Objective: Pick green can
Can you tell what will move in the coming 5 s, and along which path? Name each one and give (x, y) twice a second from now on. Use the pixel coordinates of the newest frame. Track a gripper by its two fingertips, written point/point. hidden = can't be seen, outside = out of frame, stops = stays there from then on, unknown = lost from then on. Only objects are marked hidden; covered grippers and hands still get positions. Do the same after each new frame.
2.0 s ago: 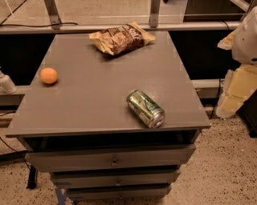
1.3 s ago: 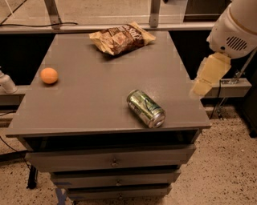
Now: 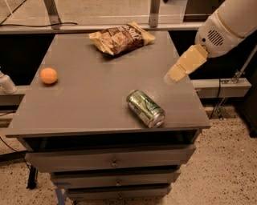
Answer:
green can: (146, 109) (146, 109) (146, 109) (146, 109) (146, 108) (146, 105) (146, 99) (149, 86) (147, 74) (143, 68) (139, 62)
robot gripper: (168, 81)/(200, 42) (148, 89)/(183, 52) (133, 100)/(169, 67) (124, 112)/(159, 88) (127, 116)/(154, 99) (131, 114)/(152, 100) (133, 108)/(152, 94) (135, 93)/(151, 81) (133, 76)/(147, 66) (129, 69)/(142, 60) (125, 62)/(138, 53)

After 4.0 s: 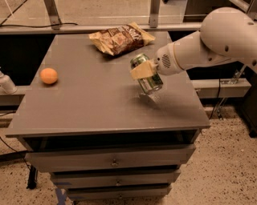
green can: (147, 74) (143, 68) (139, 62) (139, 60) (139, 58) (138, 58) (132, 62) (130, 69) (133, 72) (135, 74) (137, 77)
robot gripper: (133, 76)/(147, 66) (129, 69)/(142, 60) (125, 62)/(138, 53) (126, 61)/(140, 49) (127, 59)/(142, 46) (126, 60)/(142, 45) (121, 67)/(136, 49) (120, 73)/(135, 56) (122, 74)/(137, 59) (124, 76)/(139, 60) (125, 84)/(139, 59)

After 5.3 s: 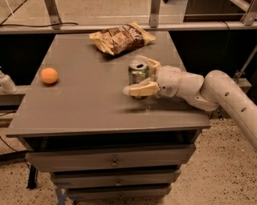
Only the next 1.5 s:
robot gripper: (124, 91)/(138, 58) (132, 97)/(147, 59) (148, 93)/(166, 53) (161, 88)/(182, 46)

